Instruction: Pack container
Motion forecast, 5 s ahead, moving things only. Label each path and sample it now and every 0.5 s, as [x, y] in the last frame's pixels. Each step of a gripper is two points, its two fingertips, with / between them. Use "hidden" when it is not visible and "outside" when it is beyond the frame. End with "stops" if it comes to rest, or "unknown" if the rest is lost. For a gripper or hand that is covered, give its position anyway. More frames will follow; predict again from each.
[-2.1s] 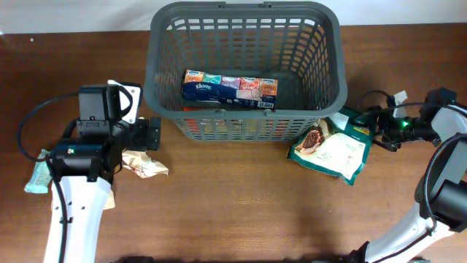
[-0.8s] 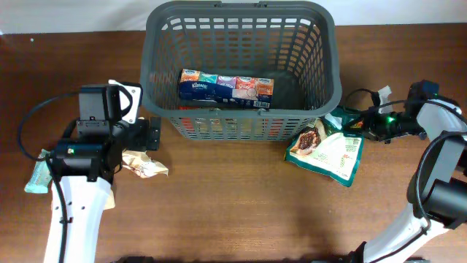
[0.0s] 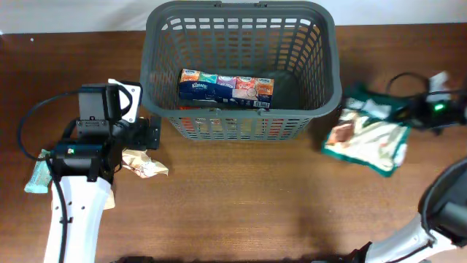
green food pouch: [369, 131] [410, 85] [399, 35] [304, 56] [291, 73] [286, 78] stops
robot's left gripper: [114, 120]/[155, 125] [113, 117]/[155, 122] [113, 117]/[155, 122] [113, 117]/[155, 122] [113, 117]/[155, 121] [100, 114]/[144, 117] [37, 133]/[80, 121] [62, 146]/[98, 140] [65, 147]/[101, 141] [27, 127]/[73, 119] [59, 160]/[99, 154]
robot's right gripper: [393, 117]/[393, 117] [436, 70]/[436, 70] outside [319, 27]/[319, 27] [287, 60]/[318, 45] [294, 65]/[330, 48] [435, 59]/outside [447, 70]/outside [443, 68]/outside [442, 67]/outside [438, 65]/outside

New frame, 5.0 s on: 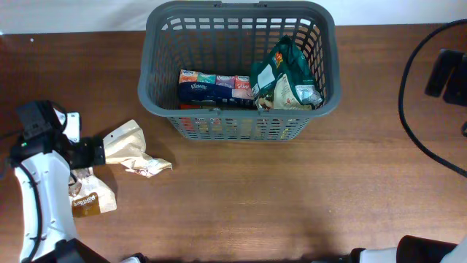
brown and cream snack bag: [82, 180] [82, 180] [82, 180] [79, 175] [53, 138] [28, 101] [157, 50] [212, 75] [216, 84] [217, 92] [217, 92]
robot's left gripper: [59, 160]/[99, 154] [38, 180]/[78, 169] [44, 177]/[82, 166] [57, 177]/[90, 167] [75, 171]/[76, 171] [19, 90]/[22, 90] outside [234, 66]/[238, 72] [176, 12]/[209, 37] [53, 91]/[96, 79] [115, 146]/[140, 121]
robot's right gripper: [438, 65]/outside [438, 65]/outside [435, 69]/outside [434, 73]/outside [432, 72]/outside [430, 72]/outside [428, 72]/outside stops

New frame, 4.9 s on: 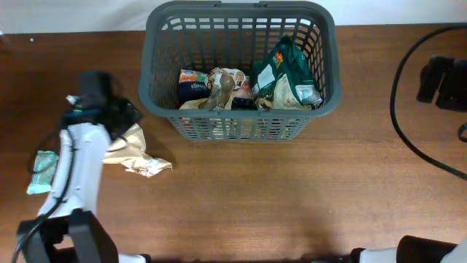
crumpled beige pouch: [130, 149] [129, 150] [101, 102] [66, 41] [177, 30] [244, 71] [250, 97] stops
robot's left gripper: [103, 140]/[129, 115] [124, 172]/[144, 146] [135, 158]/[136, 157] [82, 49]/[83, 49] [218, 24]/[218, 25] [224, 76]/[235, 93] [83, 7]/[129, 22] [20, 118]/[63, 119] [43, 173]/[81, 172] [22, 177]/[61, 176] [30, 183]/[65, 180]

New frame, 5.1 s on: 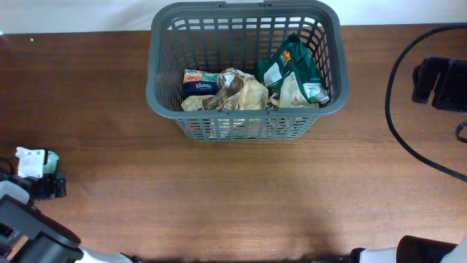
small teal packet: [43, 172] [48, 164] [7, 34] [199, 8] [223, 61] [200, 87] stops
robot's left gripper: [30, 182]/[65, 180] [46, 172]/[46, 172] [4, 51]/[5, 51] outside [211, 62]/[215, 69] [182, 31]/[206, 65] [45, 35]/[120, 63] outside/[45, 180] outside outside outside
robot's right gripper: [417, 72]/outside [417, 72]/outside [412, 71]/outside [410, 71]/outside [408, 71]/[466, 76] [412, 73]/outside outside outside outside outside outside

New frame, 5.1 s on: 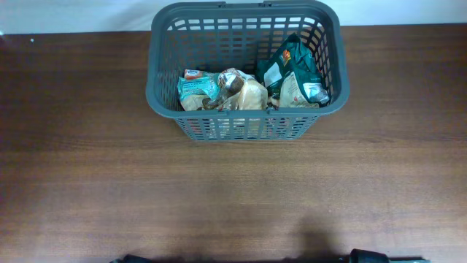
robot's left gripper: outside outside outside outside outside outside outside outside outside [18, 251]/[94, 252] [105, 152]/[155, 158]
robot's right gripper: outside [375, 230]/[434, 225] [346, 206]/[389, 203] [361, 154]/[409, 152] [360, 149]/[411, 144] [346, 149]/[392, 145] [338, 153]/[380, 148] [332, 159]/[371, 155] stops

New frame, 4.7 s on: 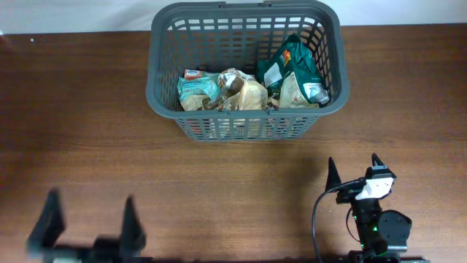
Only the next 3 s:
robot's left gripper: [59, 190]/[126, 196] [118, 150]/[162, 156] [120, 158]/[161, 158] [126, 162]/[165, 163] stops

